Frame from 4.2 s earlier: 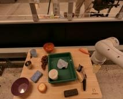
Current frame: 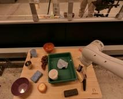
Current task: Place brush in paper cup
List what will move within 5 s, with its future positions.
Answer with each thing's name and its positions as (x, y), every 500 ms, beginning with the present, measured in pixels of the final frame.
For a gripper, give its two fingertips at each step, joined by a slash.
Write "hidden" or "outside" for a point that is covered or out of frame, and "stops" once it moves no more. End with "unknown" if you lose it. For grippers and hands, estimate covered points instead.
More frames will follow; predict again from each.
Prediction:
black-handled dish brush: (83, 77) (83, 77) (83, 77) (83, 77) (83, 77) (83, 77) (83, 76) (83, 74) (83, 73) (83, 72) (83, 71)
robot's right gripper: (87, 70)/(77, 59) (91, 71)/(81, 60) (95, 78)/(84, 69) (92, 81)/(80, 74) (91, 81)/(79, 74) (91, 79)/(80, 73) (87, 77)/(83, 75) (86, 77)/(85, 76) (85, 77)/(84, 76) (86, 76)/(85, 75) (85, 74)/(85, 73)

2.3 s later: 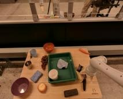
black-handled dish brush: (83, 77) (83, 76) (83, 75) (83, 74) (83, 73) (83, 71) (83, 70) (83, 69) (81, 68) (79, 67) (77, 67)
robot's right gripper: (91, 80)/(80, 73) (88, 78)/(82, 74) (86, 77)/(85, 76) (85, 77)/(84, 76) (85, 77)/(84, 76) (85, 75)/(85, 74) (86, 73)/(85, 72) (85, 71)/(85, 71) (84, 70)/(83, 69) (82, 68)/(82, 67) (81, 67)/(80, 66)

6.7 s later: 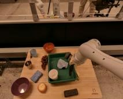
black-handled dish brush: (70, 64) (68, 64) (66, 65) (63, 65) (61, 66) (59, 67) (57, 67) (55, 68) (53, 69) (53, 70) (57, 72)
robot's right gripper: (74, 64)/(73, 64) (72, 64)/(71, 64) (70, 65)/(69, 65) (68, 66)/(67, 66) (65, 66)/(64, 66) (63, 67)/(62, 67) (62, 68)/(61, 68) (60, 68)/(59, 68) (57, 69)/(56, 69) (58, 69)/(57, 70) (62, 72)/(61, 72)

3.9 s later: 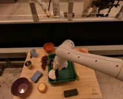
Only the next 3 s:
black-handled dish brush: (53, 69) (52, 69) (57, 72) (58, 75) (59, 77) (60, 78) (60, 78)
robot's right gripper: (58, 69)/(57, 69) (57, 69)/(57, 69) (61, 71)/(60, 71) (62, 74)/(62, 74) (63, 76)/(63, 76) (64, 77)/(63, 77) (63, 77)/(62, 78)

